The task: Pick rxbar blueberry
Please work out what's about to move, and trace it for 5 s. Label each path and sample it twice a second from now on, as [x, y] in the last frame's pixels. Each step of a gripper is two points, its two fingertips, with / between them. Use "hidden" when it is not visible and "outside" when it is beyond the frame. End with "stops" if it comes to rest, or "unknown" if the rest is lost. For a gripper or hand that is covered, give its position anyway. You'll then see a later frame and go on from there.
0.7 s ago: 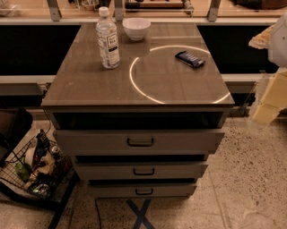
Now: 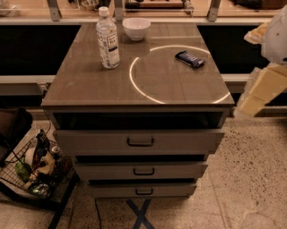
robot gripper: [239, 114]/[246, 38] [213, 96]/[234, 38] [187, 78]/[223, 39] [186, 71]/[224, 34] [184, 64]/[226, 28] [175, 53]/[212, 23] [172, 47]/[205, 21] [176, 50]/[208, 25] [177, 57]/[206, 34] [175, 65]/[201, 44] [174, 67]/[196, 48]

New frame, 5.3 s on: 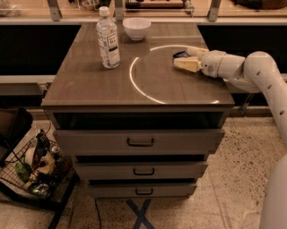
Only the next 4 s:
dark blue snack bar: [187, 59] [186, 59] [184, 59] [184, 59] [184, 59] [184, 59] [184, 59] [184, 46] [183, 15]
robot gripper: [175, 62]/[188, 51] [177, 60]/[185, 52] [177, 59]/[182, 52] [177, 59]/[182, 52] [177, 59]/[182, 52] [177, 59]/[182, 52] [177, 59]/[182, 52] [177, 46]/[181, 40] [176, 14]/[180, 8]

